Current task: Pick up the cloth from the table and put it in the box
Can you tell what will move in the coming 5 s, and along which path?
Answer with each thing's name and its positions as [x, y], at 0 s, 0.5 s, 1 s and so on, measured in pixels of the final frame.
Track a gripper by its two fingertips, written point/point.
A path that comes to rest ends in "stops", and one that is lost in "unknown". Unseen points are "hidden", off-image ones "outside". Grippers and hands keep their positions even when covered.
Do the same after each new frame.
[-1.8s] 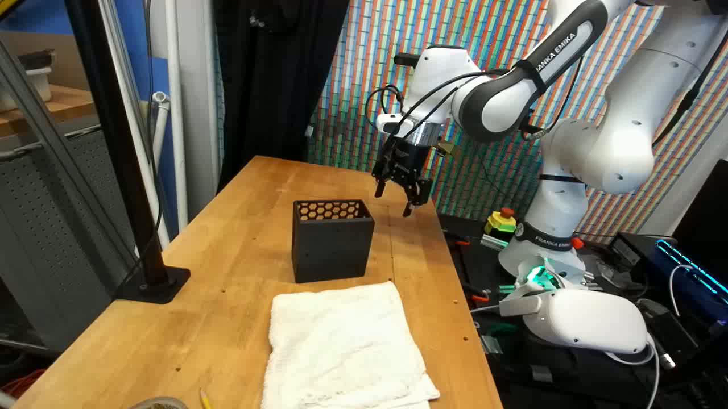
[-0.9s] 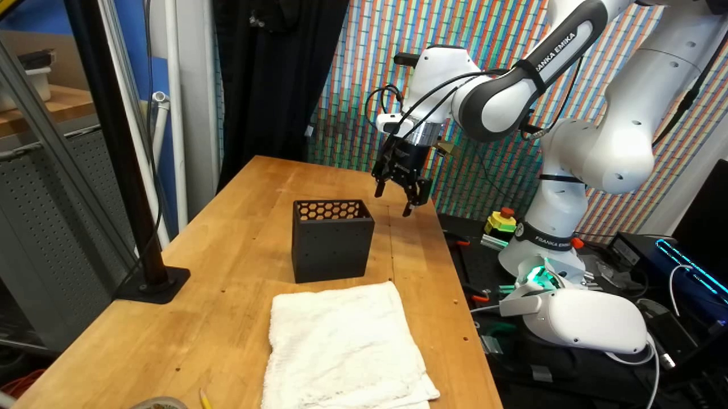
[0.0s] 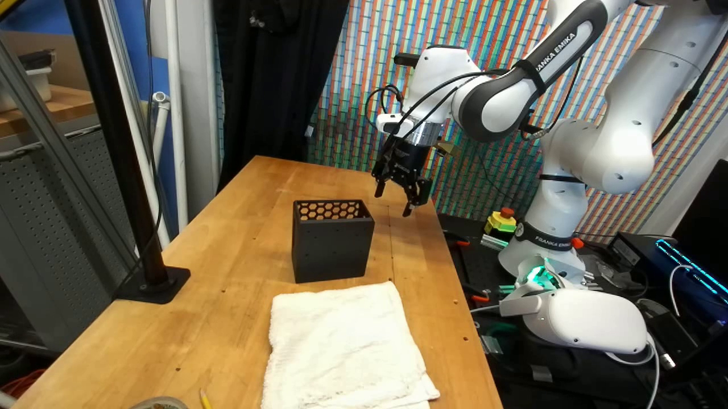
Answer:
gripper: [378, 197]/[405, 215] [378, 197]/[405, 215] [378, 197]/[405, 215] [362, 171]/[389, 192] [341, 137]/[371, 164] [327, 162]/[369, 191] [307, 205]/[356, 230] [302, 263]/[356, 281] [318, 307]/[369, 318] [323, 324]/[369, 329] [330, 326]/[347, 328]

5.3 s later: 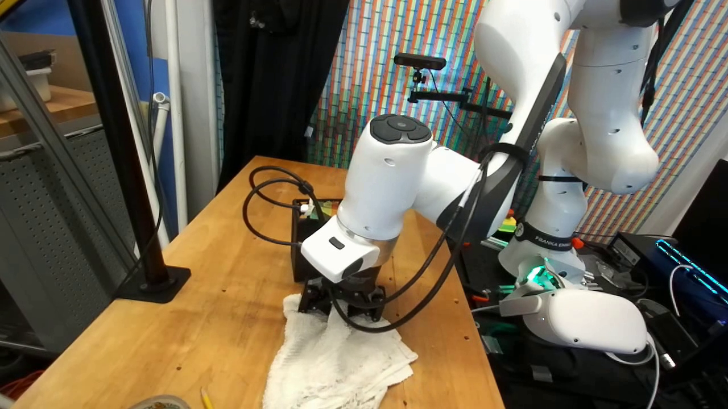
white cloth: [336, 356] [315, 337] [317, 277] [320, 213] [320, 174] [315, 192] [307, 195] [301, 198] [300, 201] stops
black perforated box: [330, 239] [330, 239] [330, 239] [330, 239] [330, 239] [330, 239] [326, 240] [321, 242] [318, 245] stops
gripper: [332, 324]/[337, 325] [322, 284]/[323, 284] [324, 174]/[325, 175] [334, 103]/[335, 105] [334, 137]/[335, 138] [334, 172]/[335, 174] [332, 193]/[334, 194] [319, 197]/[321, 198] [322, 199]/[324, 200] [321, 215]/[323, 215] [317, 216]/[319, 216]

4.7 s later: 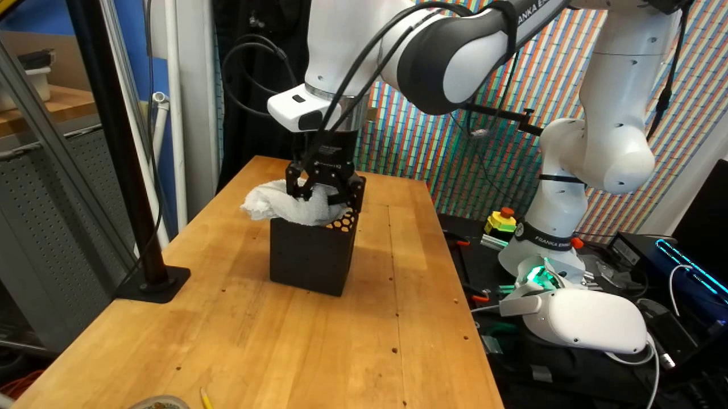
white cloth: [299, 204] [303, 204] [306, 214] [308, 220] [309, 219] [314, 218] [322, 213] stops
black perforated box: [315, 249] [315, 247] [320, 253] [325, 255] [326, 252] [330, 255] stops
gripper: [319, 217]/[321, 217] [318, 216]/[320, 216] [322, 227]/[324, 228] [331, 233]/[334, 234] [324, 231]/[350, 237] [317, 220]/[365, 233] [325, 208]/[374, 224] [325, 176]/[375, 198] [326, 158]/[354, 173] [327, 170]/[328, 171] [323, 199]/[325, 200]

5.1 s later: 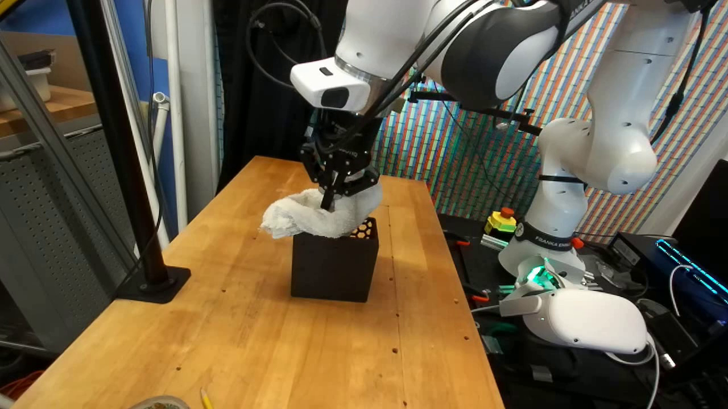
white cloth: [325, 214] [325, 216] [326, 217] [325, 205] [327, 214] [333, 229] [337, 235] [338, 234] [336, 225] [332, 217] [331, 218]
black perforated box: [334, 257] [334, 257] [334, 257] [334, 248] [337, 254] [346, 262] [352, 267] [353, 266] [349, 259] [343, 251] [342, 253]
gripper: [324, 204]/[326, 205] [327, 224]/[330, 225] [326, 226]/[328, 227] [325, 219]/[327, 220] [325, 222]/[327, 223] [333, 236]/[335, 236] [339, 237]/[342, 238] [341, 239]/[343, 239] [333, 231]/[336, 232] [325, 223]/[327, 224] [322, 222]/[324, 223]

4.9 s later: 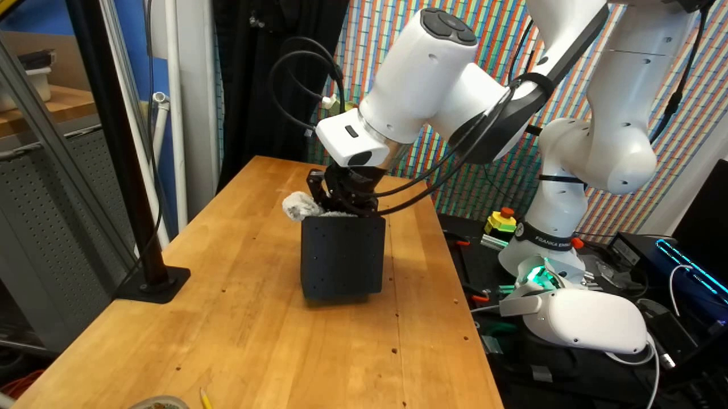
white cloth: [331, 217] [330, 221] [332, 226] [334, 231] [337, 236] [345, 232] [350, 231] [352, 223] [352, 216] [356, 211] [357, 206]
black perforated box: [342, 252] [342, 260] [345, 264] [348, 268] [350, 273] [358, 269] [359, 261] [357, 248] [355, 238] stops
gripper: [323, 222]/[325, 223] [321, 224]/[323, 225] [324, 233]/[327, 234] [331, 241]/[333, 242] [339, 231]/[341, 232] [359, 233]/[362, 234] [362, 235]/[365, 235] [357, 229]/[359, 229] [354, 223]/[357, 223] [354, 202]/[356, 203] [359, 167]/[361, 167]

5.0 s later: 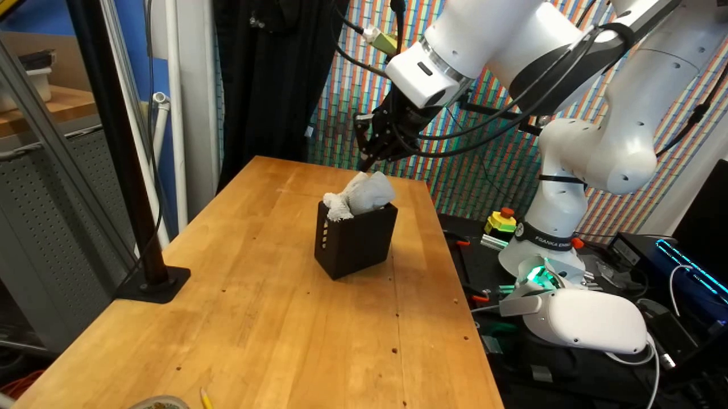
white cloth: [357, 206] [357, 206] [357, 207] [357, 209] [350, 203] [346, 201] [346, 203] [346, 204] [348, 204] [363, 207] [374, 209]
black perforated box: [355, 235] [355, 235] [355, 235] [355, 235] [347, 228] [343, 224] [342, 222] [342, 222] [344, 223] [359, 225] [371, 227]
gripper: [359, 167]/[361, 167] [363, 162]/[365, 163] [365, 173]/[367, 174] [371, 199]/[373, 199] [359, 195]/[361, 196] [353, 195]/[355, 196] [352, 198]/[354, 198] [352, 204]/[354, 203] [355, 204]/[356, 204] [376, 206]/[378, 206] [383, 194]/[385, 193]

